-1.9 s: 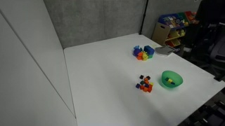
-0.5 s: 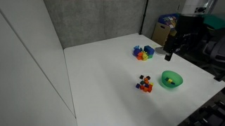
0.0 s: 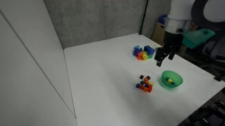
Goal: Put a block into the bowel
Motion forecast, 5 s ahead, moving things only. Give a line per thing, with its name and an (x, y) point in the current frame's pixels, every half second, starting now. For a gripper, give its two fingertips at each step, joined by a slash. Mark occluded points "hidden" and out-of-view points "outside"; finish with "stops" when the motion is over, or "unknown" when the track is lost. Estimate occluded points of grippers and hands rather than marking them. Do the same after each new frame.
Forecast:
gripper: (170, 60)/(159, 66) (160, 66)/(150, 72) (152, 70)/(144, 76) (151, 72)/(143, 78) (147, 79)/(140, 85) (142, 82)/(136, 88) (139, 82)/(134, 89) (136, 84)/(134, 87) (135, 81)/(135, 81) (137, 79)/(134, 84) (140, 83)/(137, 90)

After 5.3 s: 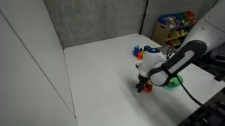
dark blue block: (137, 86) (136, 86) (135, 86) (135, 86) (135, 86) (135, 85) (135, 84) (142, 76) (150, 68) (158, 70) (166, 75)
gripper: (141, 85)/(139, 92) (139, 88)/(139, 89) (139, 85)/(138, 88) (141, 82)/(137, 89) (140, 82)/(136, 90) (137, 85)/(135, 88) (137, 83)/(135, 86) (140, 75)/(138, 77) (151, 66)/(149, 68) (166, 67)/(163, 69) (177, 72)/(174, 75)

